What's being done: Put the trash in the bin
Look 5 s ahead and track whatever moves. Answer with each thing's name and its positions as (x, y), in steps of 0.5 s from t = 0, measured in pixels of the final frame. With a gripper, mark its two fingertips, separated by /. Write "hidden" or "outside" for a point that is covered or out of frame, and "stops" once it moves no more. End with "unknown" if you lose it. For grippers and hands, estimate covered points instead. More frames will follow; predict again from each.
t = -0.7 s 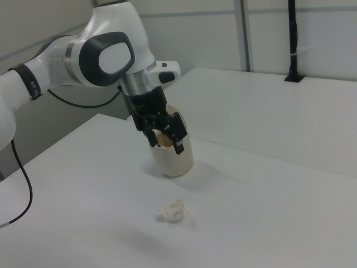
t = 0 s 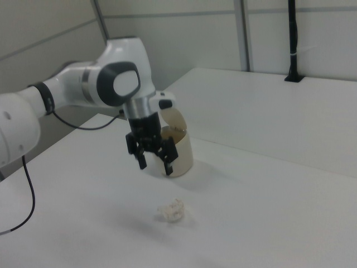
crumpled white paper: (172, 210) (172, 210) (172, 210) (171, 196) (168, 178) (166, 158) (163, 135) hidden hidden hidden hidden
gripper: (170, 173)/(146, 168) (190, 201)/(167, 196) (194, 215)/(172, 211) (186, 212)/(176, 211) (184, 199)/(183, 198) (172, 152)/(171, 152) (167, 123)/(166, 123) (178, 136)/(165, 133) (173, 157)/(152, 151) (167, 156)/(143, 148) (169, 158)/(146, 150)

